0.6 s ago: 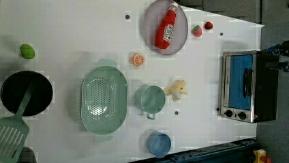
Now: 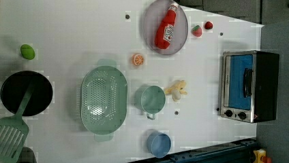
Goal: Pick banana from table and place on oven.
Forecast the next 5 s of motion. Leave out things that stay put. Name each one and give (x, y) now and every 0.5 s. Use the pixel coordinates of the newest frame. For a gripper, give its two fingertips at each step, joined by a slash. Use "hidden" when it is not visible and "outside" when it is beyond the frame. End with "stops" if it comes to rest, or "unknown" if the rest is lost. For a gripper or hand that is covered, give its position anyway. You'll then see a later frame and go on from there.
peeled toy banana: (177, 90) (177, 90) (177, 90) (177, 90) (177, 90) (177, 87) (182, 83) (205, 77) (238, 77) (271, 79) (284, 81)
black robot gripper: outside outside (204, 83)/(218, 97) (192, 81)/(206, 93) (174, 88)/(187, 100) (172, 87)/(182, 96) (177, 84)/(186, 91) (198, 78)/(208, 86) (231, 78)/(240, 87) (265, 81)/(275, 90) (278, 82)/(287, 91)

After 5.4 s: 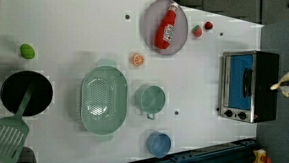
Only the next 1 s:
peeled toy banana: (286, 85) (282, 91) (274, 92)
black robot gripper: (280, 85)/(288, 93) (280, 88)/(288, 101) (281, 81)/(288, 102)

